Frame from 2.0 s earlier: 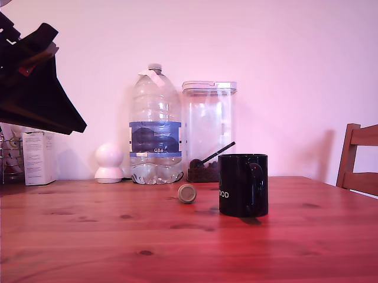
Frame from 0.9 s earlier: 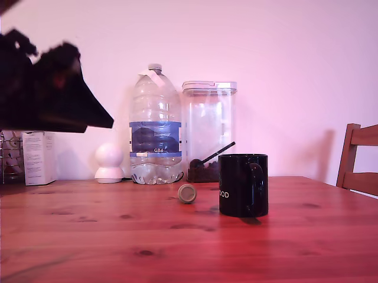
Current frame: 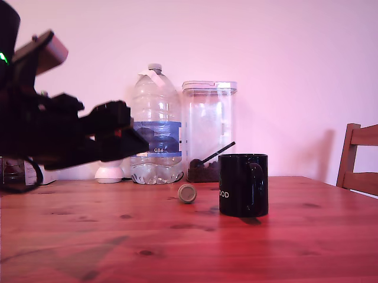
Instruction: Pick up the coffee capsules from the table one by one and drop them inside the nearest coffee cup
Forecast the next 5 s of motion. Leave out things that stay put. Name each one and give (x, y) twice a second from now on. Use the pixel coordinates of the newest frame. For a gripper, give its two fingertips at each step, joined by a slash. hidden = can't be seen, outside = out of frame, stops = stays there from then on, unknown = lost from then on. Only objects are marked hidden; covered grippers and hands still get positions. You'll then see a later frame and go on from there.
small beige coffee capsule: (187, 193) (187, 193) (187, 193) (187, 193) (187, 193) (187, 193) (191, 193) (195, 193) (193, 193) (185, 193) (183, 193)
black robot gripper: (118, 153)/(148, 147) (129, 168)/(158, 163) (144, 166)/(173, 162) (159, 163)/(189, 160) (157, 163)/(185, 158) (174, 171)/(199, 165) (178, 178)/(203, 171) (183, 185)/(207, 178) (180, 193)/(206, 186) (178, 196)/(202, 189) (177, 199)/(196, 194)

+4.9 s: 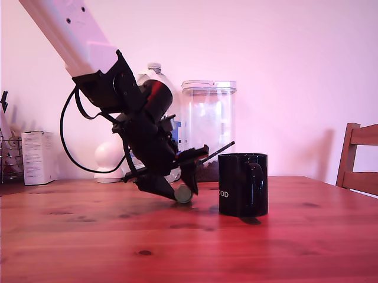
small beige coffee capsule: (184, 193) (182, 193) (184, 184) (186, 174) (192, 130) (200, 100) (219, 101) (238, 116) (241, 131) (236, 149) hidden
black robot gripper: (177, 199)/(197, 194) (178, 199)/(194, 196) (180, 189)/(195, 187) (182, 178)/(196, 179) (188, 133)/(200, 132) (196, 104)/(208, 101) (215, 106)/(227, 103) (235, 120)/(248, 118) (239, 135)/(250, 134) (234, 154)/(245, 152) (231, 151)/(249, 149)

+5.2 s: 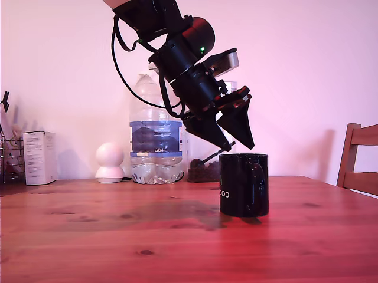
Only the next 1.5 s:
black robot gripper: (229, 150)/(252, 147) (241, 136)/(248, 134) (224, 102)/(228, 100) (193, 82)/(197, 80)

